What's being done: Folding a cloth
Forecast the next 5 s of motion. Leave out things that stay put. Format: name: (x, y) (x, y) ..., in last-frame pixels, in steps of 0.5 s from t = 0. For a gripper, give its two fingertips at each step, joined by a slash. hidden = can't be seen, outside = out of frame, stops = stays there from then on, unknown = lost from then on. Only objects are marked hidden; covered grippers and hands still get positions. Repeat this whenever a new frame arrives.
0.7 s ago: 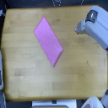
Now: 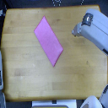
pink cloth: (49, 41) (49, 41) (49, 41) (49, 41) (49, 41) (49, 41) (49, 41) (49, 41) (50, 40) (49, 38) (47, 34)
robot gripper: (72, 33)/(75, 36) (62, 43)/(66, 46) (54, 51)/(59, 54) (50, 57)/(55, 60) (49, 55)/(55, 59) (51, 55)/(55, 58) (53, 57)/(55, 58) (53, 55)/(55, 56) (54, 52)/(55, 54) (53, 46)/(54, 47) (46, 38)/(47, 39)

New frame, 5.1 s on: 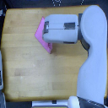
pink cloth: (46, 34) (43, 32) (40, 29) (38, 27) (38, 24) (37, 22) (37, 20) (37, 20) (37, 20) stops
robot gripper: (45, 36)/(46, 37) (37, 30)/(38, 31) (32, 22)/(33, 23) (31, 19)/(32, 20) (30, 17)/(31, 18) (30, 15)/(31, 16) (30, 13)/(32, 15) (29, 14)/(33, 16) (27, 8)/(32, 12) outside outside

